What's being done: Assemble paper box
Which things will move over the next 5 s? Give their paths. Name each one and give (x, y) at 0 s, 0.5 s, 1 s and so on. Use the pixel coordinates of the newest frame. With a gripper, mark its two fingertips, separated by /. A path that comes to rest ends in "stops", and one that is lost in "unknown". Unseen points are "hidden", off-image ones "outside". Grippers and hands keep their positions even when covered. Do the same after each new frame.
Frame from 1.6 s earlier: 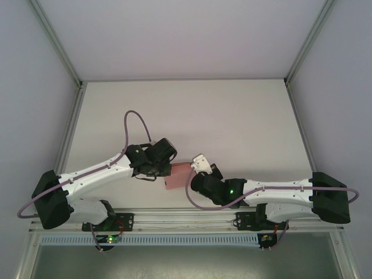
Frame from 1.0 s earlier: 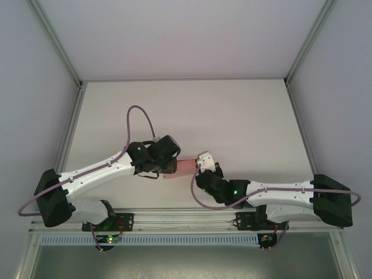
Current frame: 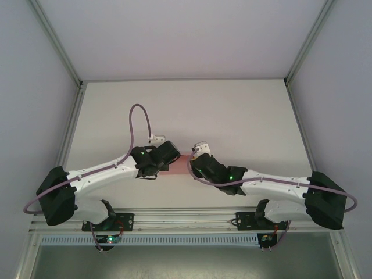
pink paper box: (177, 165) (180, 164) (183, 162) (183, 161) (182, 160) (180, 162) (178, 165) stops
robot's left gripper: (159, 158)/(160, 158) (164, 156)/(164, 156) (167, 154)/(167, 154) (168, 154)/(168, 154) (162, 155)/(166, 156) (150, 160)/(172, 166) (151, 156)/(173, 155) (148, 166)/(161, 157) (158, 166)/(163, 162) (160, 163)/(163, 162) (158, 163)/(161, 163)
robot's right gripper: (191, 159)/(193, 159) (194, 150)/(208, 146) (201, 145)/(212, 145) (200, 149)/(210, 148) (197, 148)/(206, 146) (198, 147)/(207, 146) (193, 150)/(202, 149) stops

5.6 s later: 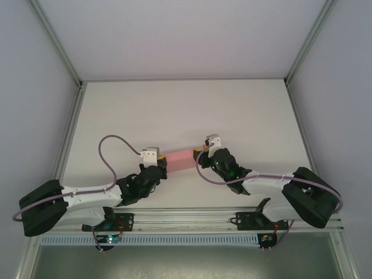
pink paper box: (179, 161) (180, 161) (180, 161) (177, 165) (176, 166) (174, 167) (174, 165) (182, 148) (188, 146) (187, 149) (187, 151)
robot's left gripper: (162, 158)/(164, 158) (162, 158)/(163, 158) (154, 157)/(164, 158) (149, 150)/(172, 154) (127, 143)/(149, 138) (126, 146)/(147, 141) (126, 147)/(147, 142) stops
robot's right gripper: (194, 149)/(202, 146) (194, 149)/(202, 146) (193, 147)/(202, 144) (188, 148)/(199, 144) (179, 155)/(184, 134) (177, 169)/(170, 149) (178, 167)/(175, 158) (184, 147)/(184, 139) (189, 148)/(191, 141) (187, 154)/(187, 143) (186, 167)/(186, 147)

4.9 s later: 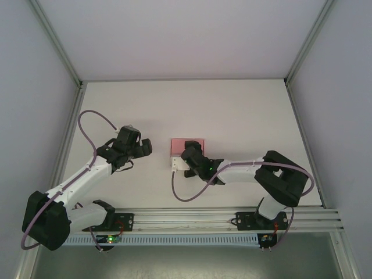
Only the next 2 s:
robot's left gripper: (127, 149)/(147, 144) (126, 147)/(146, 142) (115, 138)/(136, 133) (111, 133)/(132, 133) (114, 129)/(135, 132)
robot's right gripper: (185, 163)/(186, 144) (185, 158)/(193, 136) (238, 130)/(261, 127) (237, 135)/(258, 132) (241, 124)/(261, 122)

